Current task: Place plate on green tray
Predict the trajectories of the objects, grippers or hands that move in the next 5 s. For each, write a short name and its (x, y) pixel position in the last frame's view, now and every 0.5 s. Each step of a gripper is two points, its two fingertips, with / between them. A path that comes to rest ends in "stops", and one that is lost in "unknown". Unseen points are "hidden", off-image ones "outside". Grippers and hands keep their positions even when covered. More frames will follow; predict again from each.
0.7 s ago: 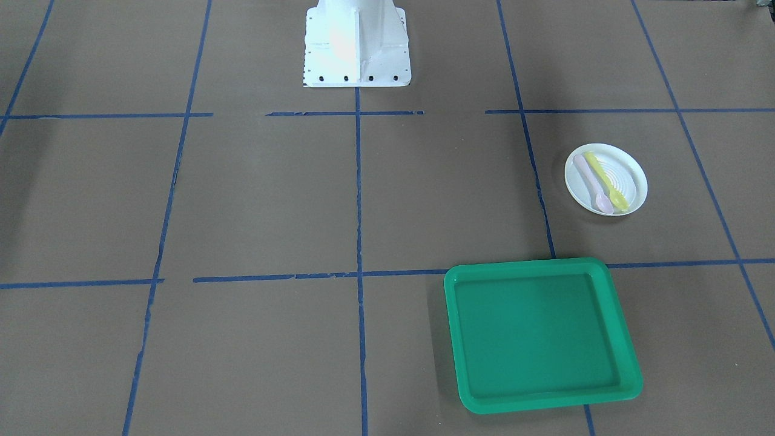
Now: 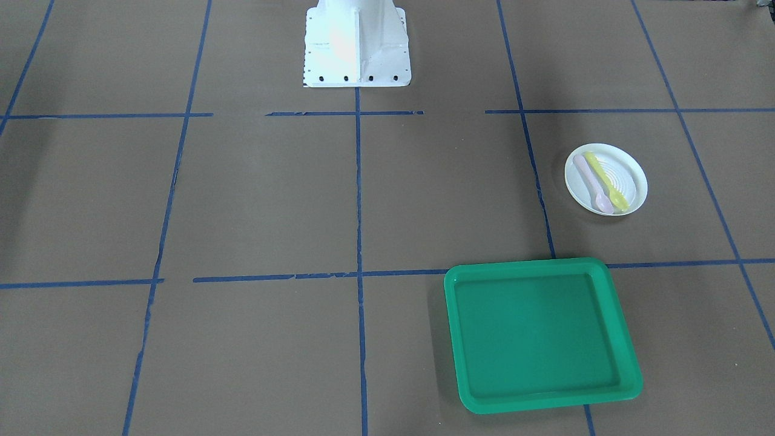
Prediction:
white round plate: (605, 179) (605, 179) (605, 179) (605, 179) (603, 180) (601, 180) (605, 187) (599, 224) (579, 282) (561, 298) (542, 314)
yellow plastic spoon: (607, 182) (607, 182) (607, 182) (606, 182) (605, 182) (604, 183) (606, 189) (599, 226) (580, 283) (562, 300) (543, 316)
pink plastic spoon: (595, 185) (595, 185) (595, 185) (594, 186) (593, 187) (591, 188) (594, 196) (586, 233) (565, 290) (546, 306) (527, 322)
robot's left gripper: outside outside/(748, 143) (713, 168)/(676, 166) (675, 180)/(641, 180) (659, 181)/(631, 182) (639, 181)/(638, 181) (639, 179)/(639, 179) (647, 213)/(646, 212) (628, 285)/(627, 285) (608, 322)/(607, 322) (584, 317)/(582, 316)

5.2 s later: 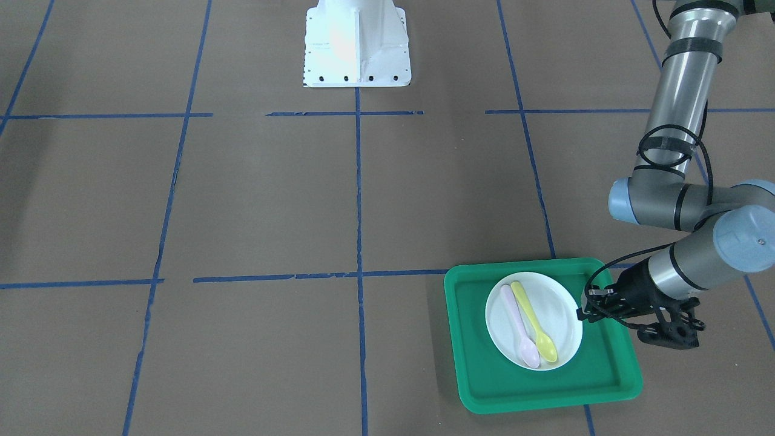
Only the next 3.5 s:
robot's left gripper: (588, 317)/(578, 315) (639, 308)/(602, 303) (731, 244)/(688, 240) outside/(766, 164) outside outside outside outside

